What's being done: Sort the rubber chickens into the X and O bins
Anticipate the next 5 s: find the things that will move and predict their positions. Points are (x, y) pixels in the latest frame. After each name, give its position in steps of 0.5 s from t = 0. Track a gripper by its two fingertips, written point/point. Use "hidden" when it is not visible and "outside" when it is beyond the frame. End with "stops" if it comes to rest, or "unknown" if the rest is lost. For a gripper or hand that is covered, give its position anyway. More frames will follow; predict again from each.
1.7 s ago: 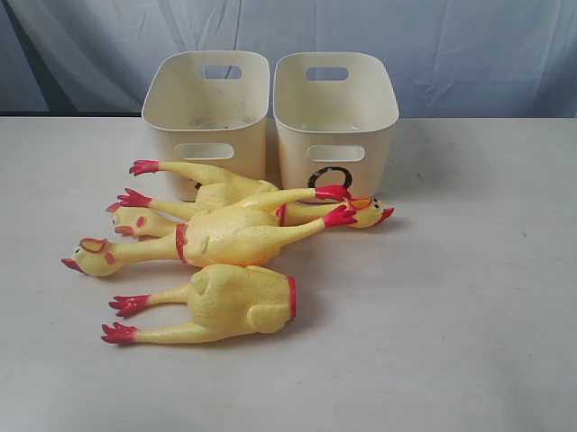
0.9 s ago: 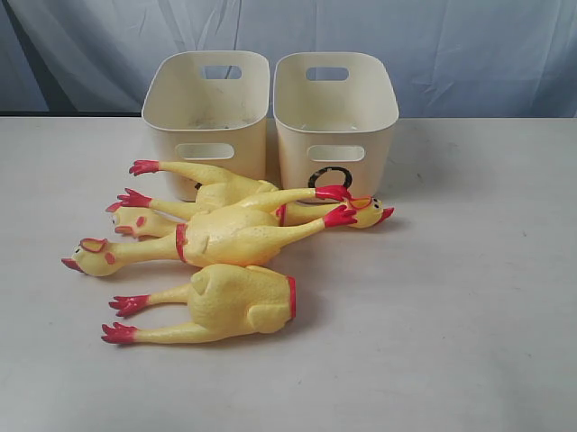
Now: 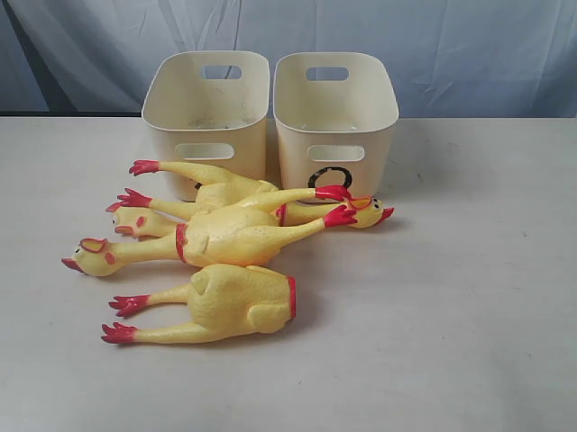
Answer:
robot's left gripper: outside outside outside (8, 156)/(8, 156) (90, 214)/(91, 215) (141, 253)/(142, 299) (152, 304)/(144, 353) (155, 314)/(150, 360) (164, 314)/(158, 356) (181, 313)/(175, 356) (186, 326)/(181, 359)

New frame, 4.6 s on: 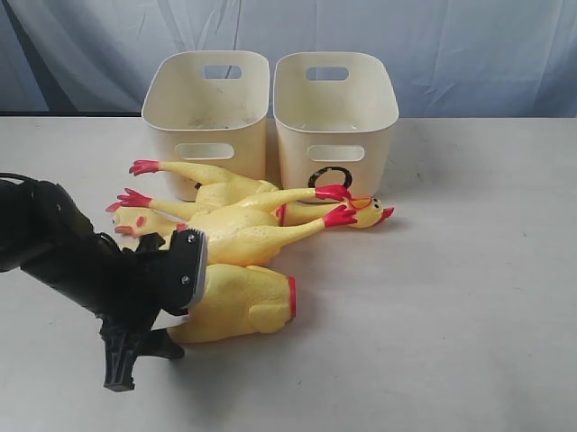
headless rubber chicken body: (224, 306) (227, 307) (226, 313) (213, 331) (199, 285) (182, 142) (202, 60) (215, 40) (221, 60) (224, 87) (220, 126)
whole rubber chicken: (216, 236) (219, 238) (220, 247) (215, 277) (212, 303) (213, 322) (211, 334) stops
robot's left gripper: (182, 313)/(175, 356) (185, 331)/(182, 357) (186, 342)/(184, 357) (159, 381)/(154, 396) (145, 363)/(141, 380) (167, 202)/(175, 211) (192, 81)/(203, 86) (203, 46)/(213, 51) (210, 86)/(218, 91) (212, 111)/(220, 116) (191, 103)/(213, 115)

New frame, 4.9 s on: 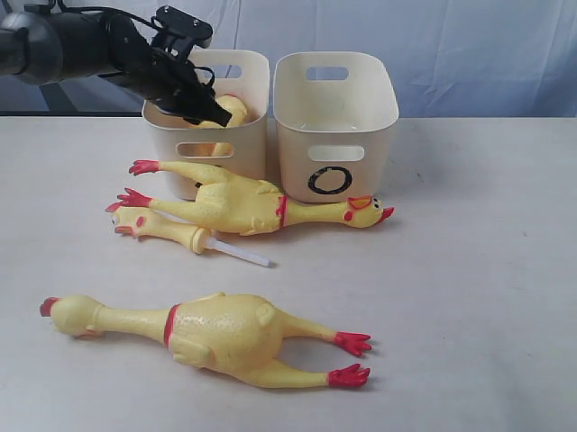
robot's left gripper: (191, 103)/(213, 115) (185, 66)/(209, 79) (171, 59)/(171, 59) (125, 49)/(126, 49) (73, 91)/(73, 91) (5, 119)/(5, 119) outside outside outside outside outside
robot's right gripper: outside outside outside outside outside outside outside outside (485, 152)/(487, 151) (386, 136)/(386, 136) (319, 183)/(319, 183)

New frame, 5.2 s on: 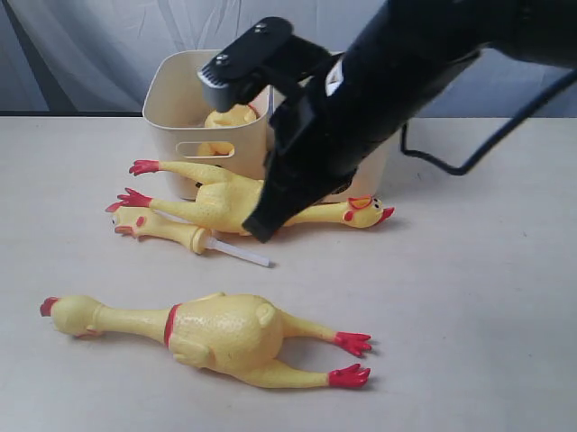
whole rubber chicken: (211, 337) (211, 337) (211, 337) (211, 337) (211, 335) (206, 332) (179, 303) (195, 186) (338, 31) hidden (497, 18)
robot's right gripper: (273, 201)/(273, 201) (138, 272)/(152, 249) (79, 313)/(108, 265) (70, 323)/(98, 281) (68, 334)/(95, 294) (72, 320)/(84, 304) (11, 273)/(21, 264) outside outside outside outside

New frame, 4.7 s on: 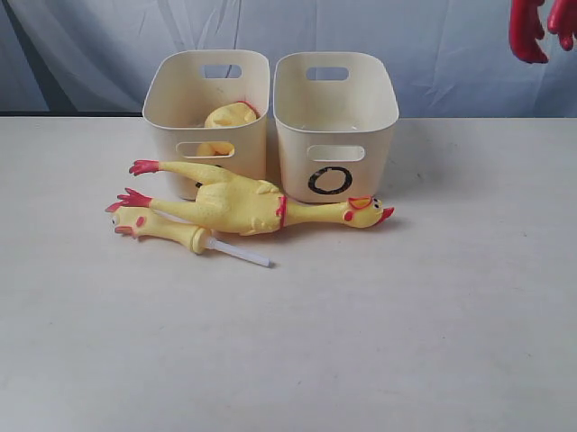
whole rubber chicken: (543, 18) (467, 18) (410, 15) (380, 16) (352, 38) (342, 69) (339, 90) (340, 102) (331, 104) stops

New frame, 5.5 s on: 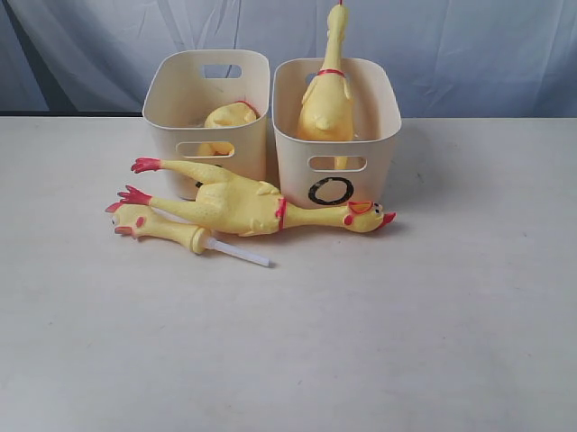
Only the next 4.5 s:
robot's right gripper: outside (417, 45)/(417, 45) (378, 186)/(378, 186) (315, 219)/(315, 219) (326, 224)/(326, 224) (323, 250)/(325, 211) (320, 242)/(323, 204) (327, 242)/(329, 205) (332, 240)/(336, 203) (326, 229)/(331, 193)

